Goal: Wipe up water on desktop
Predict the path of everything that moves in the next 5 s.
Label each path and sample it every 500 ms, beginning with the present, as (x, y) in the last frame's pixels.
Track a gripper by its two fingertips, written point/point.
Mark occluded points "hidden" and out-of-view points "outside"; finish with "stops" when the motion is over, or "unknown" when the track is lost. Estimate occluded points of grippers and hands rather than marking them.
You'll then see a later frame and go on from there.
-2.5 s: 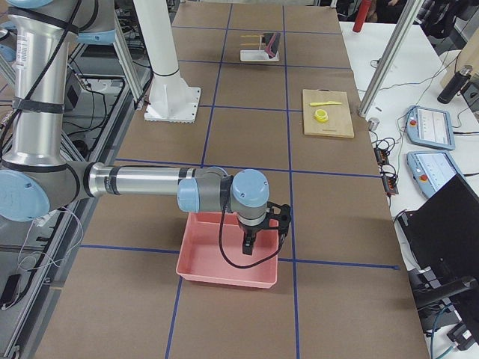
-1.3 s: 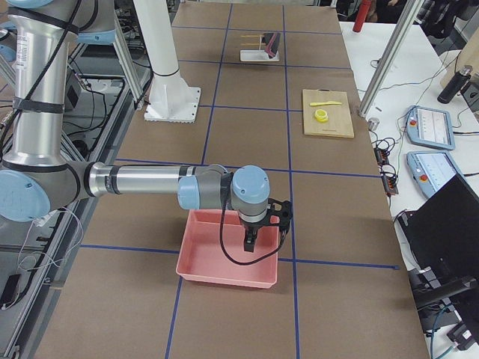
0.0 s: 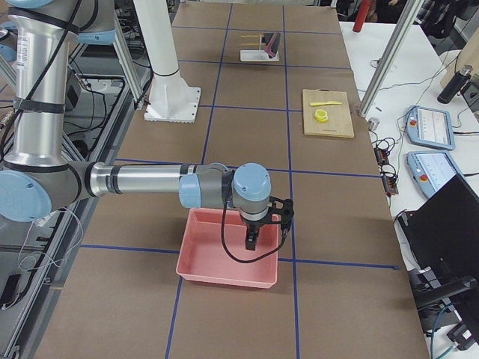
robot's left gripper: outside outside outside (277, 18)/(282, 20) (279, 27)/(285, 30) (277, 32)/(282, 36) (276, 35)/(280, 38) (277, 37)/(278, 38) (276, 37)/(276, 37) (276, 35)/(276, 35) (274, 32)/(277, 34)
robot's right gripper: (257, 217)/(253, 243) (258, 216)/(254, 243) (258, 216)/(254, 242) (258, 215)/(254, 242) (258, 215)/(254, 242) (258, 215)/(254, 242) (259, 209)/(256, 236) (273, 184)/(275, 209) (276, 154)/(285, 175) (275, 146)/(285, 167) (273, 145)/(283, 165)

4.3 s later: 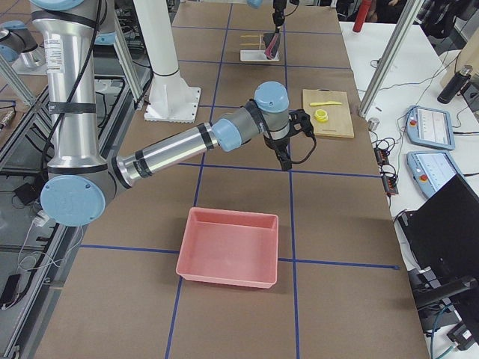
gray and pink cloth: (272, 45) (272, 45) (272, 45) (272, 45) (272, 45) (272, 45) (273, 42) (276, 39) (278, 35) (281, 30) (284, 31)
robot's left gripper: (276, 36)/(276, 36) (275, 33)/(276, 34) (273, 32)/(278, 34) (274, 33)/(279, 36) (276, 35)/(279, 37) (276, 36)/(279, 37) (276, 36)/(278, 37) (277, 36)/(278, 36) (282, 21)/(283, 22) (285, 9)/(286, 9) (288, 20)/(289, 20)
robot's right gripper: (275, 147)/(285, 168) (274, 145)/(284, 166) (271, 143)/(282, 163) (270, 143)/(281, 162) (270, 143)/(281, 162) (270, 142)/(281, 162) (271, 142)/(280, 162) (271, 140)/(281, 160) (272, 134)/(283, 153) (271, 116)/(284, 132) (263, 97)/(278, 109)

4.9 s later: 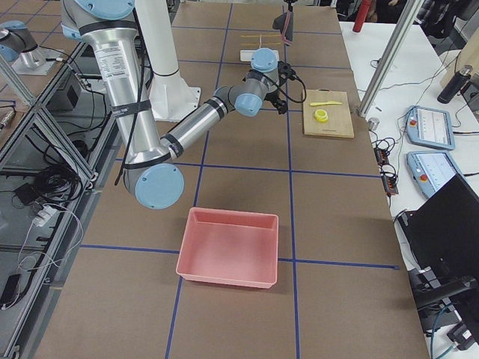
gray and pink cloth: (284, 27) (284, 45) (285, 64) (280, 77) (269, 84) (259, 91) (259, 88) (259, 87) (260, 87) (260, 87) (262, 91)
robot's left gripper: (289, 15)/(289, 15) (289, 34)/(290, 34) (291, 53)/(291, 53) (282, 67)/(282, 67) (265, 77)/(265, 77) (259, 78)/(260, 78) stops
robot's right gripper: (266, 100)/(280, 113) (253, 90)/(268, 101) (247, 85)/(261, 95) (247, 81)/(261, 90) (248, 80)/(261, 89) (249, 81)/(261, 90) (251, 83)/(259, 89) (251, 85)/(256, 89) (249, 87)/(256, 92) (251, 89)/(253, 90) (252, 89)/(252, 90)

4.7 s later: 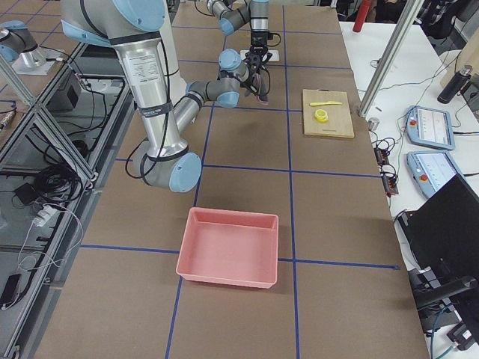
gray and pink cloth: (260, 87) (263, 95) (265, 103) (268, 111) (269, 135) (271, 159) (270, 180) (256, 172) (241, 164) (238, 159) (248, 167)
robot's left gripper: (258, 77)/(258, 77) (258, 73)/(264, 73) (264, 58)/(277, 59) (275, 48)/(284, 50) (280, 37)/(287, 40) stops
robot's right gripper: (252, 89)/(252, 90) (252, 89)/(252, 90) (252, 91)/(253, 92) (261, 102)/(261, 102) (270, 121)/(271, 122) (270, 151)/(271, 151) (265, 170)/(266, 170) (250, 171)/(251, 171) (231, 158)/(232, 158) (219, 145)/(220, 145) (242, 159)/(243, 160)

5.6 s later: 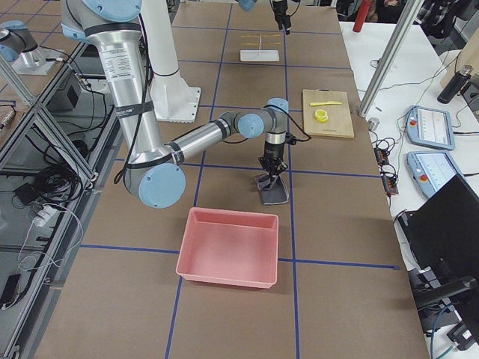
gray and pink cloth: (272, 189) (256, 187) (240, 184) (239, 183) (254, 181) (270, 180) (296, 160) (288, 176) (255, 219) (242, 242) (241, 252)
robot's right gripper: (270, 180)/(271, 181) (265, 177)/(266, 177) (231, 174)/(232, 174) (216, 171)/(217, 172) (238, 164)/(238, 165) (270, 168)/(270, 168) (298, 148)/(298, 148) (293, 156)/(294, 157) (249, 210)/(249, 211) (236, 230)/(237, 231) (235, 224)/(245, 243)

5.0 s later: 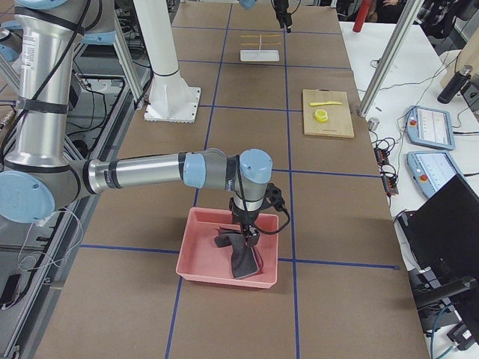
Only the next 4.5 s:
robot's left gripper: (281, 31)/(288, 35) (281, 14)/(282, 21) outside/(274, 1) outside/(265, 2) outside/(268, 3) stops
robot's right gripper: (236, 224)/(246, 243) (247, 222)/(261, 244) (252, 215)/(261, 240) (252, 209)/(257, 235) (251, 211)/(254, 237) (249, 223)/(250, 249) (257, 225)/(257, 251) (260, 225)/(259, 251) stops

